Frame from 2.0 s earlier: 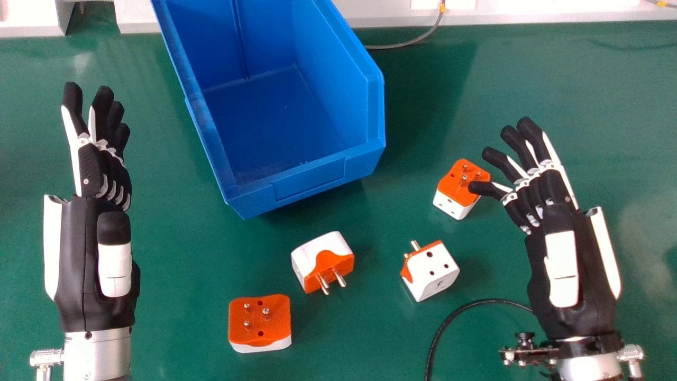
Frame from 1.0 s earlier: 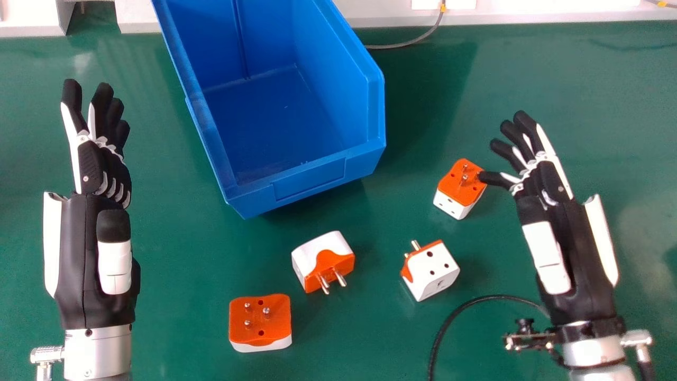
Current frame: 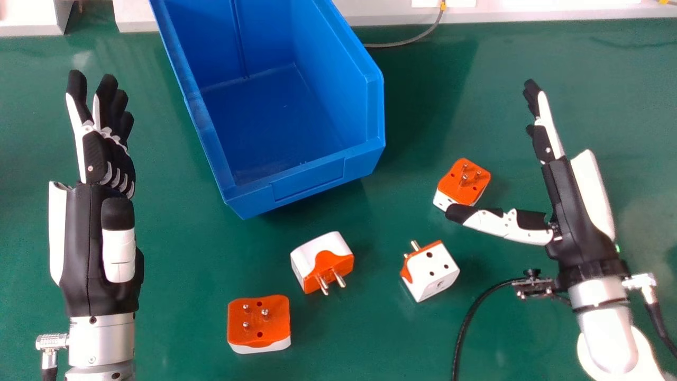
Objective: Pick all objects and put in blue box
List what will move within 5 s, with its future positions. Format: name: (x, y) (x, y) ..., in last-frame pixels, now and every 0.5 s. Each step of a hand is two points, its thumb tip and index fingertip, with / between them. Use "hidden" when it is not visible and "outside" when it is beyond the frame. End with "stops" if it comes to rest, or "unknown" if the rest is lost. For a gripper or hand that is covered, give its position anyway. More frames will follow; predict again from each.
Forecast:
orange and white plug adapter: (461, 188) (461, 188) (461, 188) (458, 187) (455, 185) (453, 185) (453, 185) (450, 185) (446, 186) stops
orange and white plug adapter: (429, 270) (429, 270) (429, 270) (427, 269) (424, 268) (422, 267) (422, 267) (420, 267) (417, 267) stops
orange and white plug adapter: (323, 261) (323, 261) (323, 261) (319, 261) (316, 261) (315, 259) (315, 259) (313, 260) (311, 261) stops
right robot hand: (451, 212)/(530, 84) (450, 199)/(537, 87) (443, 207)/(521, 99) (431, 214)/(500, 112) (418, 220)/(479, 124) (417, 217)/(478, 121) (418, 213)/(477, 117) (424, 222)/(472, 112) (420, 223)/(460, 109) (416, 224)/(440, 116) (415, 224)/(425, 139)

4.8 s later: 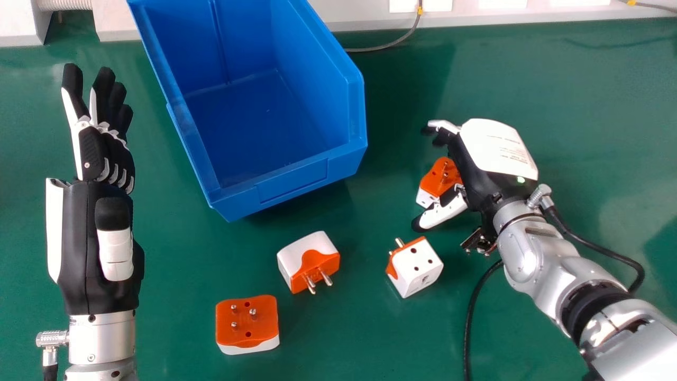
orange and white plug adapter: (443, 187) (443, 191) (443, 192) (439, 185) (427, 151) (410, 84) (378, 30) (323, 6) (275, 8) (271, 56) (257, 66)
left robot hand: (112, 203)/(72, 68) (111, 203)/(71, 68) (110, 203)/(70, 67) (109, 203)/(70, 66) (112, 203)/(74, 67) (114, 198)/(76, 64) (118, 193)/(77, 62) (120, 190)/(80, 60) (122, 186)/(83, 56) (125, 186)/(86, 53) (127, 187)/(87, 52)
right robot hand: (416, 224)/(425, 130) (415, 224)/(425, 153) (413, 219)/(425, 165) (408, 205)/(423, 156) (395, 169)/(417, 119) (378, 104)/(404, 47) (347, 46)/(372, 3) (290, 17)/(315, 0) (237, 21)/(260, 0) (238, 81)/(252, 18) (227, 97)/(230, 34)

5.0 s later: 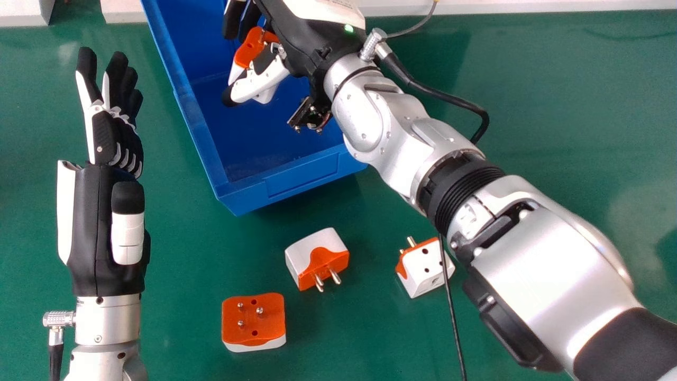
orange and white plug adapter: (257, 66) (270, 88) (284, 111) (288, 120) (288, 122) (293, 124) (293, 124) (293, 125) (293, 125) (292, 125) (284, 126)
left robot hand: (127, 187)/(87, 52) (128, 185)/(88, 52) (130, 183)/(89, 53) (131, 188)/(91, 57) (133, 197)/(92, 63) (130, 204)/(87, 66) stops
right robot hand: (227, 97)/(230, 34) (236, 95)/(228, 20) (245, 93)/(226, 6) (318, 80)/(315, 0) (419, 93)/(442, 10) (458, 221)/(471, 60) (452, 278)/(438, 124) (447, 335)/(405, 187) (444, 345)/(395, 204) (440, 328)/(396, 192) (421, 324)/(379, 195)

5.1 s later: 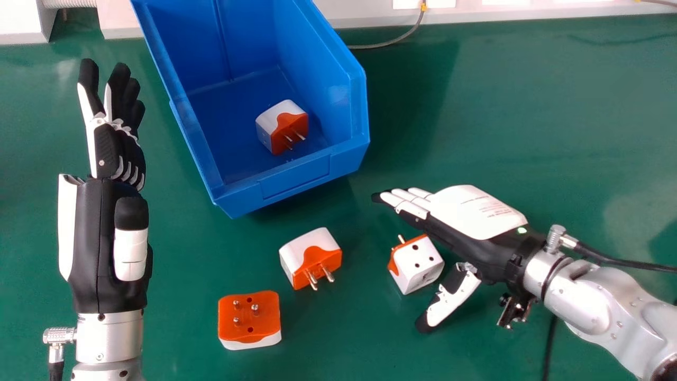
orange and white plug adapter: (416, 264) (416, 266) (405, 260) (405, 260) (406, 261) (407, 261) (410, 259) (403, 208) (413, 144) (346, 40) (276, 4)
right robot hand: (420, 325)/(376, 197) (421, 312)/(367, 185) (417, 307)/(363, 173) (416, 307)/(361, 193) (416, 307)/(367, 215) (416, 306)/(382, 240) (411, 293)/(386, 241) (398, 248)/(376, 183) (400, 187)/(385, 114) (335, 85)/(318, 19) (270, 21)/(249, 0)

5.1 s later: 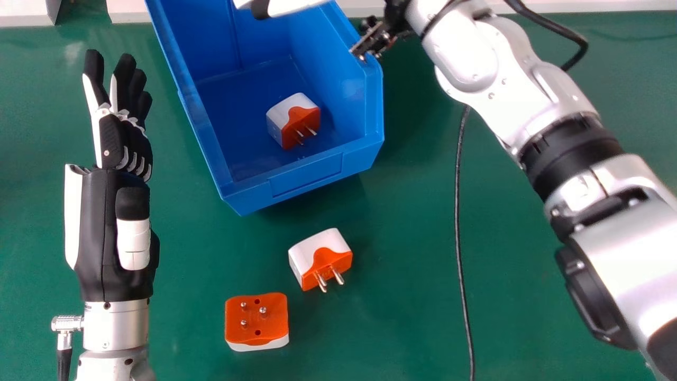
orange and white plug adapter: (293, 121) (293, 121) (289, 121) (292, 106) stops
orange and white plug adapter: (261, 0) (256, 0) (281, 95) (246, 104) (253, 105) stops
right robot hand: (257, 11)/(235, 0) (255, 23)/(224, 0) (270, 47)/(227, 0) (270, 64)/(230, 0) (273, 63)/(251, 0) (336, 111)/(314, 10) (396, 207)/(369, 64) (397, 271)/(371, 129) (379, 315)/(336, 178) (379, 336)/(309, 215) (385, 330)/(299, 221)

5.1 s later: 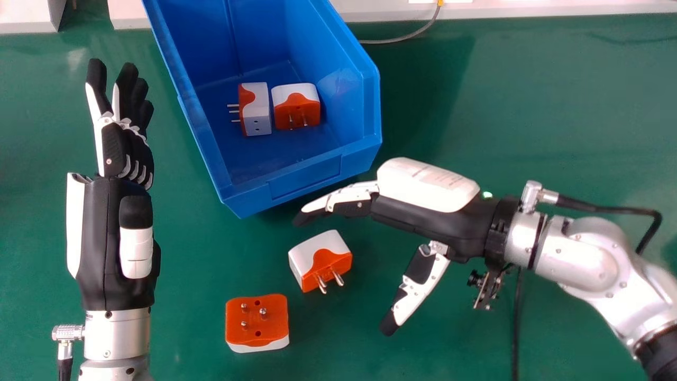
orange and white plug adapter: (295, 107) (295, 107) (295, 107) (295, 107) (295, 107) (294, 107) (291, 108) (288, 109) (285, 109) (282, 110) (279, 110)
orange and white plug adapter: (254, 109) (254, 109) (254, 109) (254, 109) (254, 109) (253, 109) (250, 110) (247, 112) (244, 112) (241, 113) (238, 113)
orange and white plug adapter: (319, 260) (319, 261) (319, 264) (319, 268) (319, 268) (317, 268) (315, 268) (312, 268) (311, 269) (311, 273) (318, 280)
right robot hand: (386, 328)/(297, 221) (374, 332)/(285, 231) (346, 340)/(259, 243) (337, 345)/(243, 251) (364, 337)/(263, 259) (380, 325)/(277, 258) (370, 320)/(265, 254) (359, 314)/(253, 250) (353, 311)/(251, 251) (351, 311)/(263, 260) (348, 311)/(285, 271)

